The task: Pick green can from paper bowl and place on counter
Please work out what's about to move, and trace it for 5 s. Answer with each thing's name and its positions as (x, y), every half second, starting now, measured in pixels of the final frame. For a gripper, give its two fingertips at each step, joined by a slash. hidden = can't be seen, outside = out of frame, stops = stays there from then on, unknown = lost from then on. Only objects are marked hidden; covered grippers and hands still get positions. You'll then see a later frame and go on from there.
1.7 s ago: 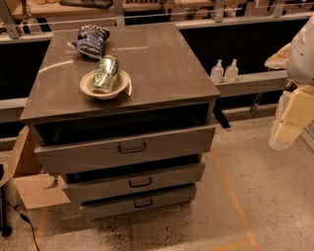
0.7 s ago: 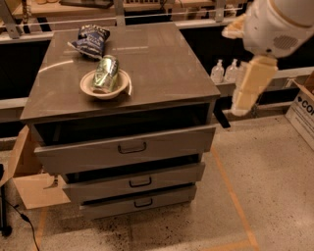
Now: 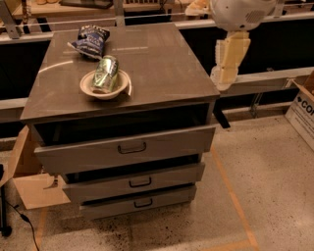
robot gripper with yellow fingers: (186, 12)/(222, 88) (176, 13)/(215, 82) (166, 14)/(208, 76) (142, 20)/(191, 71) (119, 29)/(173, 70) (103, 37)/(160, 72) (88, 45)/(147, 74) (75, 53)/(136, 76) (76, 60)/(132, 74) (86, 66)/(127, 71) (96, 65)/(120, 68)

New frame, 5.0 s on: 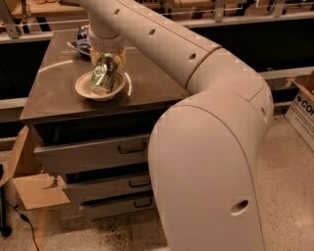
green can: (104, 74) (110, 56) (127, 40) (146, 29) (158, 26) (162, 31) (162, 38) (158, 44) (156, 47) (154, 49) (154, 50)
robot gripper with yellow fingers: (96, 65)/(120, 68) (102, 44)/(127, 50) (121, 25)/(145, 36) (143, 13)/(164, 27) (156, 9)/(176, 26) (158, 14)/(179, 29) (157, 21)/(176, 32) (151, 27)/(168, 34) (147, 30)/(163, 33) (144, 32)/(159, 33) (143, 33)/(158, 34)

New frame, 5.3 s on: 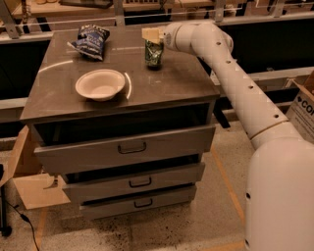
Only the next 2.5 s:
green can: (154, 51) (155, 49) (158, 46) (166, 45) stops
robot gripper with yellow fingers: (143, 34)/(158, 34) (141, 35)/(161, 32) (134, 39)/(169, 27) (140, 39)/(182, 26) (147, 36)/(189, 24) (186, 11)/(223, 6)

